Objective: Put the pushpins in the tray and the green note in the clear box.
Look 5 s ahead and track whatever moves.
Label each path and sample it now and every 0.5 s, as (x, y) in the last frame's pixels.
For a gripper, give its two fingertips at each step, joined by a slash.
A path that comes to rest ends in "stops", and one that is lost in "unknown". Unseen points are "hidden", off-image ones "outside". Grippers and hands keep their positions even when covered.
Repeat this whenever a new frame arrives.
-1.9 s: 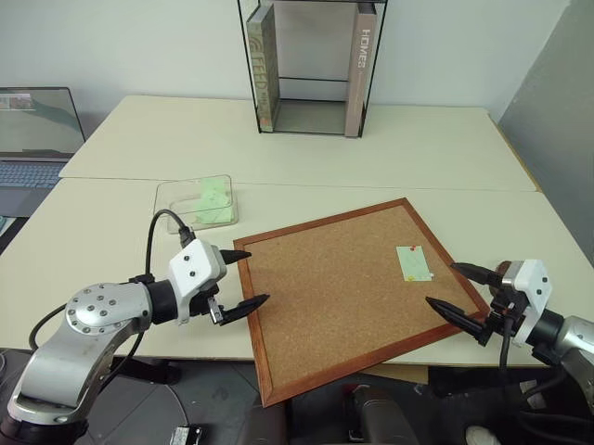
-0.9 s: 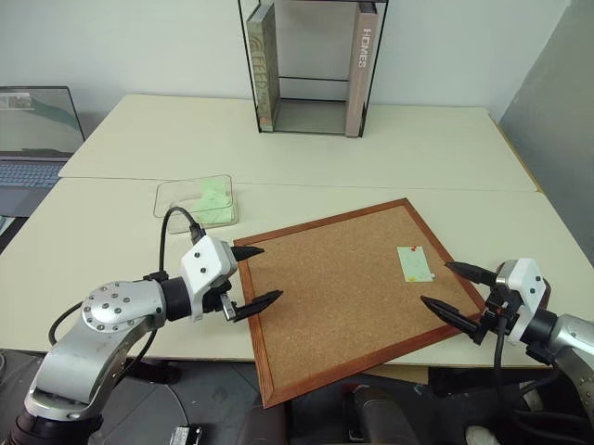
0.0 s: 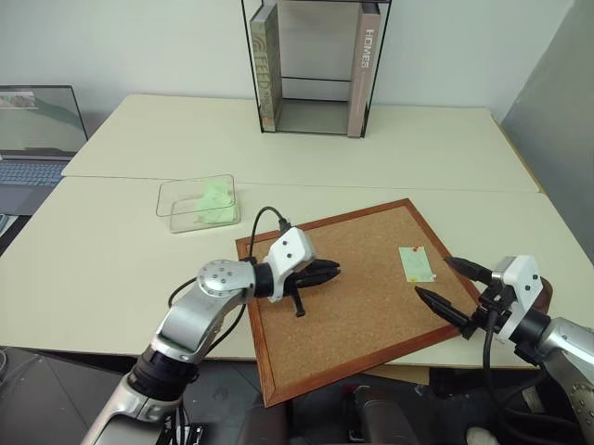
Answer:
red pushpin: (415, 249) (414, 248) (414, 248) (414, 248) hidden hidden hidden hidden hidden hidden (521, 288)
left gripper: (340, 265)/(341, 272) (350, 278)/(350, 280) (350, 279)/(350, 280) (351, 279)/(351, 281) (349, 279)/(349, 281) (350, 281)/(350, 283) stops
right gripper: (444, 259)/(414, 287) (439, 238)/(408, 262) (428, 242)/(408, 257) (418, 245)/(408, 251) (411, 245)/(409, 248) (420, 220)/(419, 222) (505, 248)/(503, 251) (518, 280)/(516, 283) (522, 274)/(502, 281) (479, 261)/(446, 274) (452, 266)/(427, 276)

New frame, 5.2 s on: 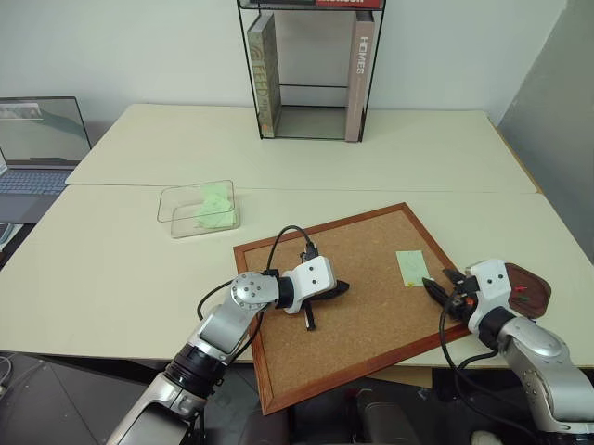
white pushpin: (432, 279) hidden hidden hidden hidden hidden hidden (521, 282) stops
green paper note: (414, 268) (414, 268) (408, 266) (408, 267) (408, 267) (408, 267) (408, 267) (408, 267) (408, 267) (407, 250) (406, 232)
left gripper: (349, 285)/(349, 286) (350, 285)/(350, 286) (348, 285)/(348, 287) (350, 286)/(350, 287) (349, 286)/(349, 287) (349, 286)/(349, 288) (349, 286)/(349, 288) (349, 286)/(349, 288) (349, 286)/(349, 288) (349, 278)/(349, 285) (348, 270)/(350, 281)
right gripper: (443, 270)/(422, 278) (429, 276)/(426, 279) (437, 255)/(434, 258) (485, 250)/(482, 252) (513, 273)/(507, 277) (483, 259)/(464, 270) (454, 246)/(421, 263) (429, 266)/(406, 279) (413, 277)/(405, 284) (409, 256)/(403, 261) (405, 235)/(402, 238)

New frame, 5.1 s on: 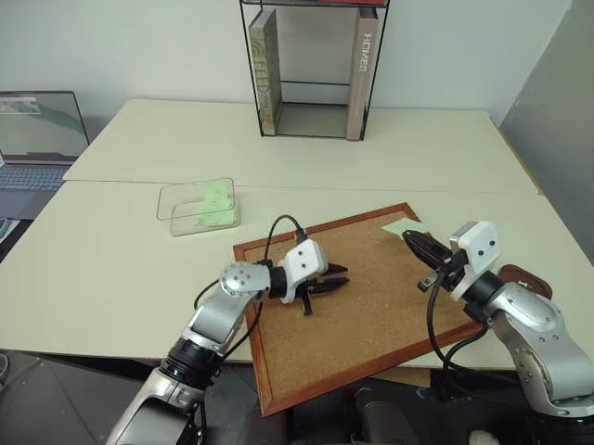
green paper note: (406, 229) (395, 223) (385, 223) (381, 226) (380, 231) (385, 240) (391, 248) (386, 243) (381, 238) (270, 183) (208, 176)
left gripper: (348, 269)/(350, 280) (361, 230)/(368, 254) (376, 216)/(381, 239) (379, 223)/(380, 233) (377, 233)/(379, 236) (382, 241)/(383, 244) (387, 247)/(388, 251) (382, 243)/(383, 247) (378, 240)/(379, 243) (278, 185)/(278, 187) (205, 172)/(209, 177)
right gripper: (405, 231)/(402, 234) (392, 224)/(390, 227) (380, 222)/(378, 225) (377, 222)/(375, 224) (406, 217)/(404, 220) (483, 234)/(482, 237) (535, 265)/(527, 270) (530, 251)/(507, 259) (525, 237)/(487, 249) (390, 198)/(362, 227) (319, 192)/(294, 222)

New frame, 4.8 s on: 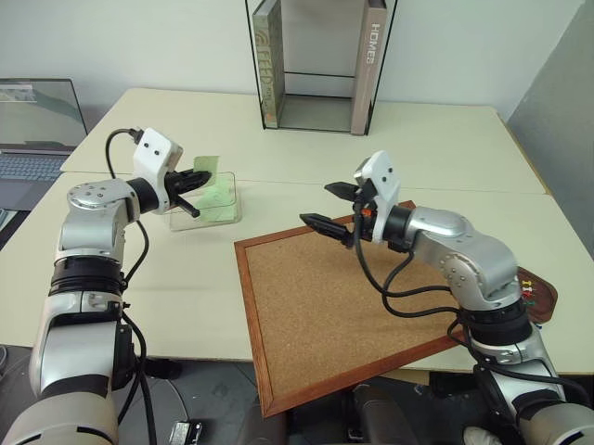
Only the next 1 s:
green paper note: (205, 171) (212, 184) (214, 193)
left gripper: (211, 172)/(211, 175) (197, 172)/(207, 181) (185, 161)/(213, 184)
right gripper: (324, 186)/(299, 216) (311, 199)/(288, 231) (309, 203)/(288, 235)

